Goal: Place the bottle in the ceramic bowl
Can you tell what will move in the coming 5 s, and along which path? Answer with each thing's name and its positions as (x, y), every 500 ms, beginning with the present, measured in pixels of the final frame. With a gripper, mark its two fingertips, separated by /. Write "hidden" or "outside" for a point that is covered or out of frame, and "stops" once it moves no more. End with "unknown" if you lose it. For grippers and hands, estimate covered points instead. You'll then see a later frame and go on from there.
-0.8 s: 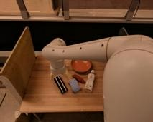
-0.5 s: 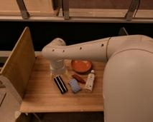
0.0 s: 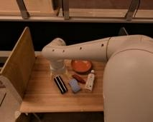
white plastic bottle: (90, 81) (90, 81) (90, 81) (90, 81) (90, 81) (90, 81) (90, 81) (90, 81) (90, 81) (92, 82) (95, 81)
robot's right gripper: (54, 80)/(69, 78) (54, 80)/(68, 78) (54, 80)/(68, 78) (59, 77)/(74, 76) (73, 73)/(88, 74) (77, 75)/(91, 76) (85, 77)/(98, 80) (85, 78)/(98, 81) (85, 81)/(98, 83) (86, 83)/(98, 86) (93, 84)/(95, 85)

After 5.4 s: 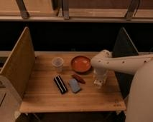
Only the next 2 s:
white plastic bottle: (100, 76) (93, 70) (87, 65) (83, 62) (83, 62)
robot's right gripper: (100, 80)/(101, 81) (95, 68)/(96, 68) (83, 65)/(84, 65) (79, 65)/(87, 65) (76, 65)/(90, 64)

